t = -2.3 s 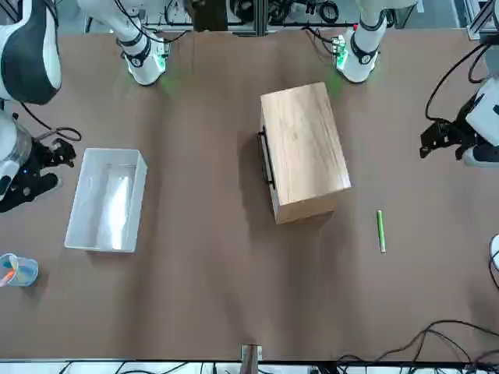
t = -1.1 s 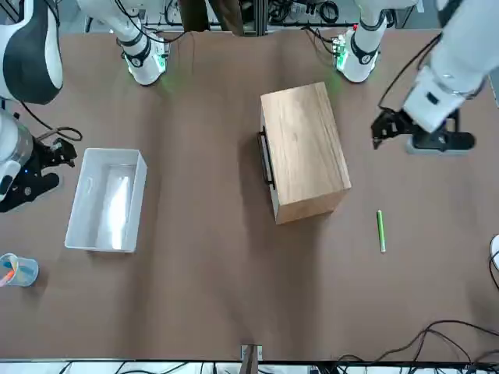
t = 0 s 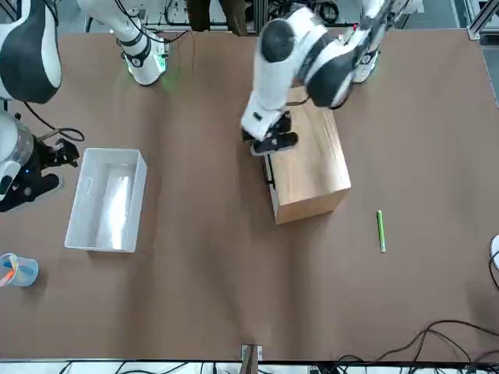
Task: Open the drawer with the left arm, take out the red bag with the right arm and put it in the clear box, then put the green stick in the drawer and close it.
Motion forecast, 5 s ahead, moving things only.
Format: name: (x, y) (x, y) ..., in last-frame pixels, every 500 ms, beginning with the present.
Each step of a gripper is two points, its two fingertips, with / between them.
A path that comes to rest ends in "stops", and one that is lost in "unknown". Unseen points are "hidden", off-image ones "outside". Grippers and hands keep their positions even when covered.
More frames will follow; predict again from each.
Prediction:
wooden drawer with black handle: (290, 157) (290, 157) (290, 157) (290, 157) (286, 158) (275, 159) (263, 161) (255, 163) stops
left gripper: (76, 166)/(66, 163) (73, 167)/(63, 163) (73, 169)/(63, 165) (71, 172)/(62, 168) (70, 173)/(61, 168) (71, 173)/(61, 169) (71, 174)/(61, 169) (72, 174)/(62, 169) (84, 175)/(74, 171) (111, 176)/(102, 172) (152, 183)/(149, 173)
right gripper: (246, 145)/(250, 140) (242, 156)/(243, 149) (254, 160)/(253, 152) (260, 161)/(259, 154) (259, 161)/(258, 156) (245, 163)/(245, 158) (232, 165)/(232, 160) (223, 167)/(223, 162) (219, 163)/(219, 157) (235, 163)/(236, 155) (290, 175)/(292, 168)

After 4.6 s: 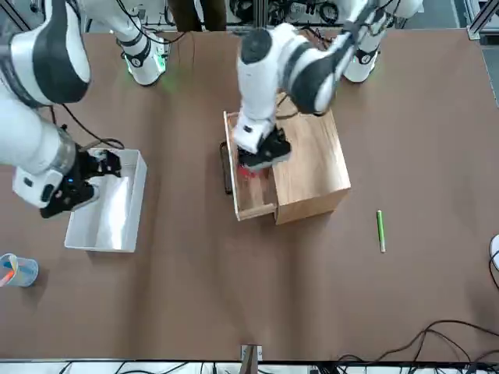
small red bag: (248, 162) (248, 162) (248, 162) (248, 162) (248, 162) (248, 162) (248, 162) (249, 162) (248, 160) (246, 155) (207, 166)
green stick: (381, 231) (381, 231) (381, 231) (381, 231) (381, 231) (381, 231) (383, 233) (390, 236) (379, 218) (350, 198) (316, 184)
left gripper: (119, 176)/(111, 171) (161, 185)/(159, 173) (207, 171)/(211, 160) (228, 172)/(231, 160) (249, 172)/(251, 160) (248, 172)/(250, 158) (248, 172)/(248, 157) (249, 172)/(248, 158) (250, 167)/(249, 158) (250, 162)/(248, 153) (212, 172)/(211, 163)
right gripper: (244, 165)/(246, 157) (301, 178)/(304, 171) (359, 197)/(362, 190) (368, 212)/(373, 207) (377, 226)/(385, 224) (377, 227)/(385, 226) (379, 228)/(385, 228) (387, 232)/(392, 231) (375, 214)/(381, 213) (347, 193)/(352, 192) (313, 180)/(319, 179)

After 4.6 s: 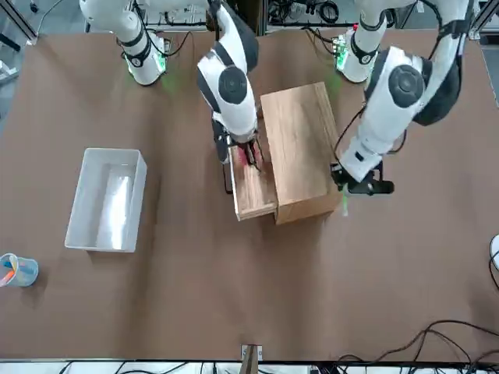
wooden drawer with black handle: (256, 163) (256, 163) (256, 163) (256, 163) (256, 163) (256, 163) (256, 163) (256, 163) (256, 163) (263, 161) (290, 157)
small red bag: (246, 154) (198, 169) (150, 184) (111, 197) (105, 200) (122, 200) stops
green stick: (344, 194) (309, 182) (275, 170) (246, 162) (240, 165) (238, 166) (238, 166) (238, 166) (238, 166) (244, 163) hidden
left gripper: (250, 161)/(248, 152) (202, 174)/(201, 165) (154, 187)/(155, 179) (115, 199)/(117, 191) (110, 201)/(112, 192) (116, 203)/(119, 189) (140, 196)/(142, 185) (191, 178)/(194, 171) (218, 184)/(221, 178) (230, 181)/(232, 175) (256, 161)/(258, 155)
right gripper: (341, 189)/(346, 188) (306, 178)/(312, 177) (272, 167)/(277, 166) (243, 161)/(249, 160) (235, 164)/(245, 163) (267, 171)/(275, 170) (319, 161)/(326, 157) (381, 159)/(386, 153) (406, 146)/(411, 140) (416, 150)/(419, 144) (417, 146)/(421, 140)

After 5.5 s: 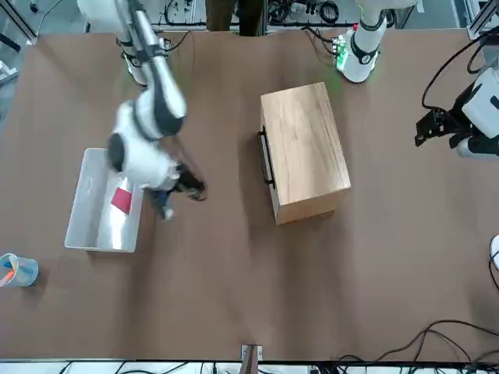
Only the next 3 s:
left gripper: (201, 196)/(204, 189) (102, 206)/(104, 199) (60, 201)/(61, 194) (69, 193)/(70, 186) (64, 180)/(65, 173) (59, 168)/(61, 160) (55, 157)/(57, 150)

